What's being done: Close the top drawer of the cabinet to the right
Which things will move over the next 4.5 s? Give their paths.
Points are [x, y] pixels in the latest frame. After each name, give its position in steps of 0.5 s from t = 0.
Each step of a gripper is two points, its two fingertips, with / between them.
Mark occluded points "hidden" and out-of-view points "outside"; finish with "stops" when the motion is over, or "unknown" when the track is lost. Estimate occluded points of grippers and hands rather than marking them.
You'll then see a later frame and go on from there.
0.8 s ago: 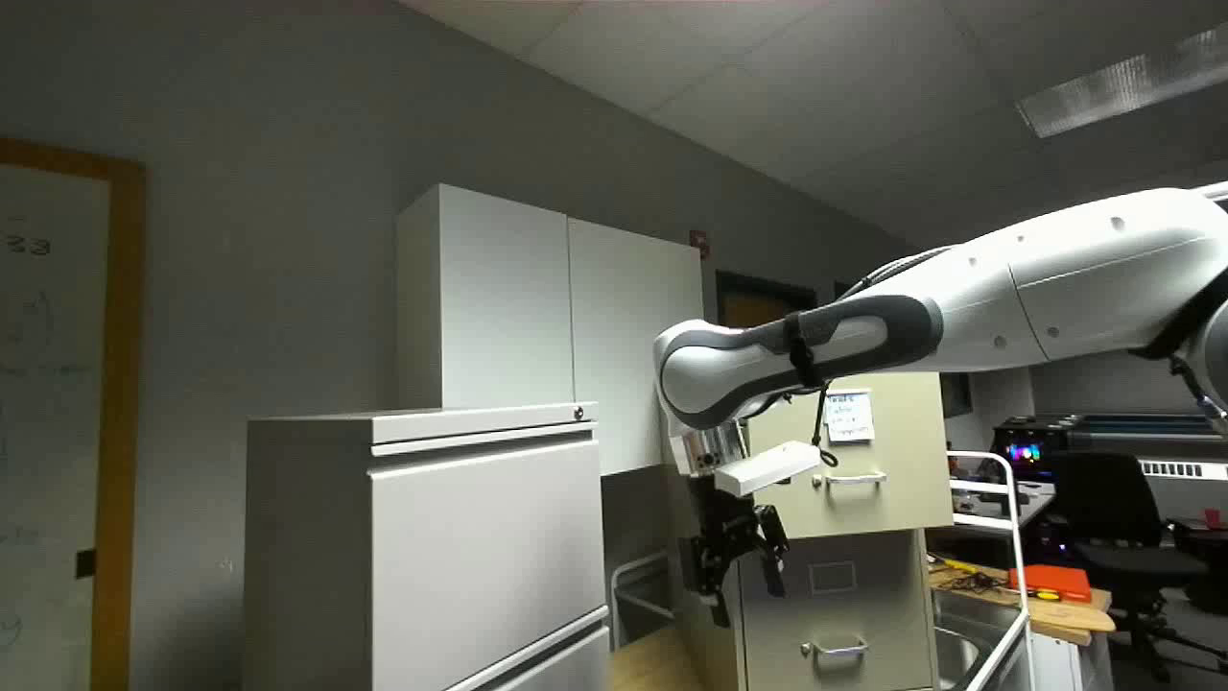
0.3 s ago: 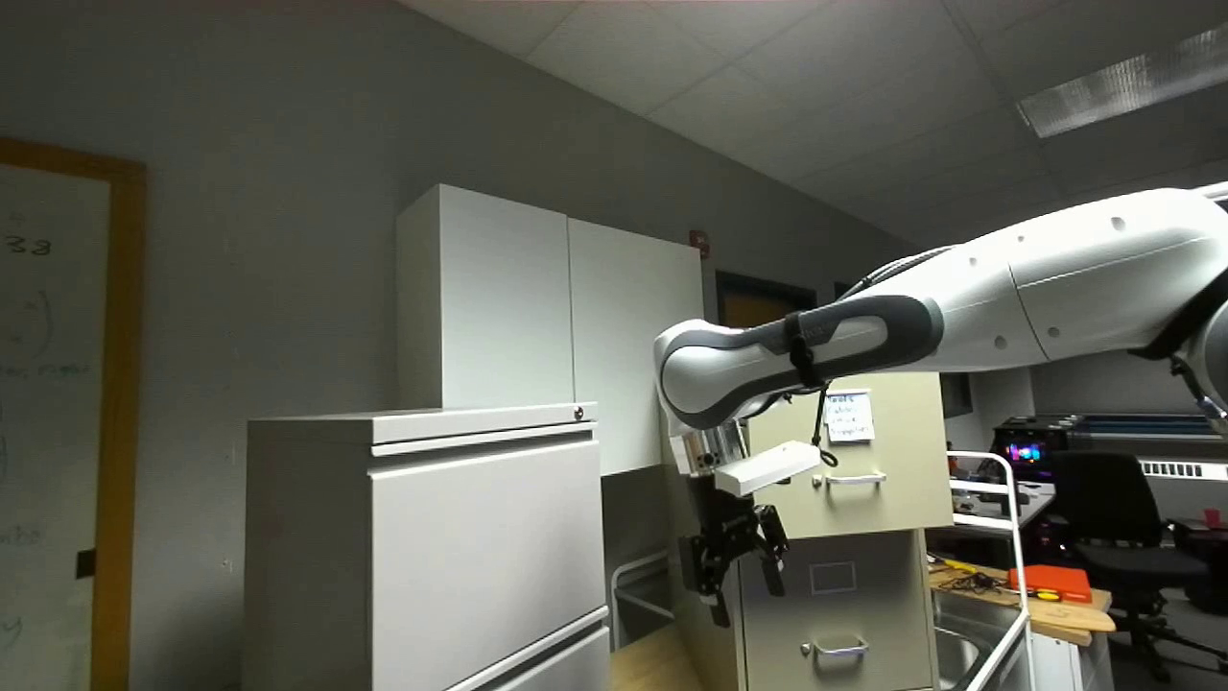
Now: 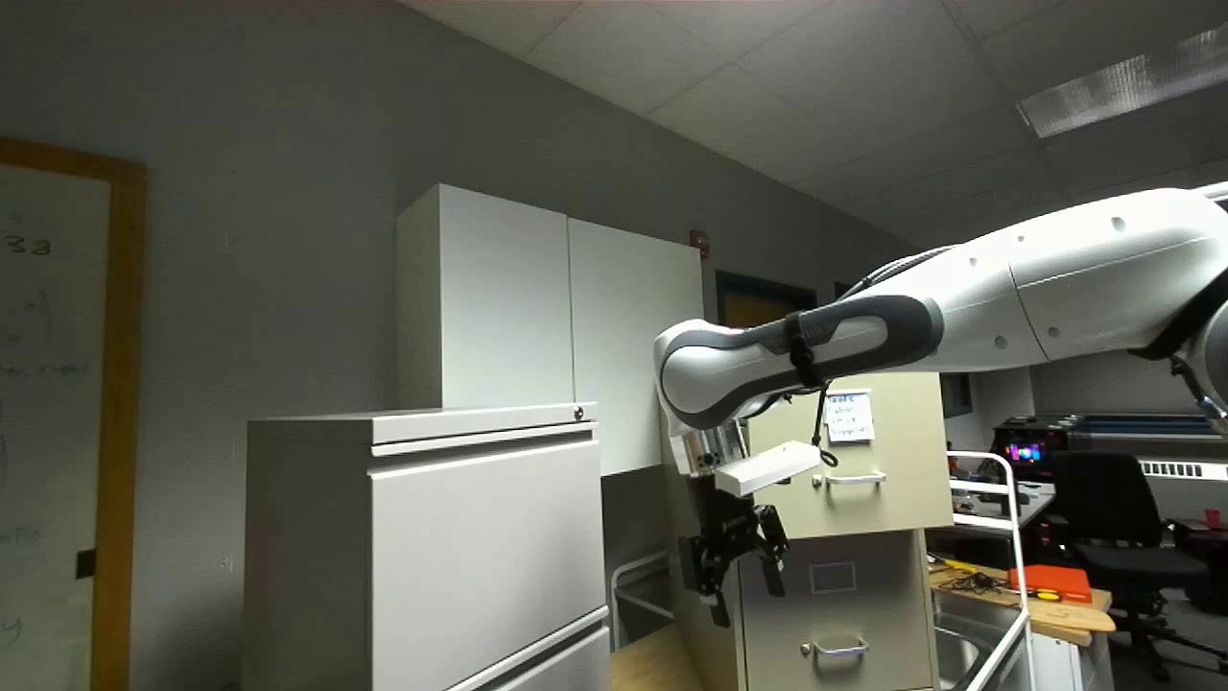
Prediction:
beige filing cabinet drawer with paper note: [846, 453] [846, 453] [846, 453] [846, 453] [846, 453] [846, 453] [846, 452] [840, 449] [833, 444] [824, 441]
gripper: [777, 595]/[726, 621] [777, 595]/[726, 621] [771, 582]/[721, 609] [767, 555]/[745, 563] [785, 508]/[785, 508] [781, 459]/[781, 459] [780, 458]/[779, 458] [776, 457]/[776, 457] [770, 455]/[770, 455] [762, 452]/[761, 452]

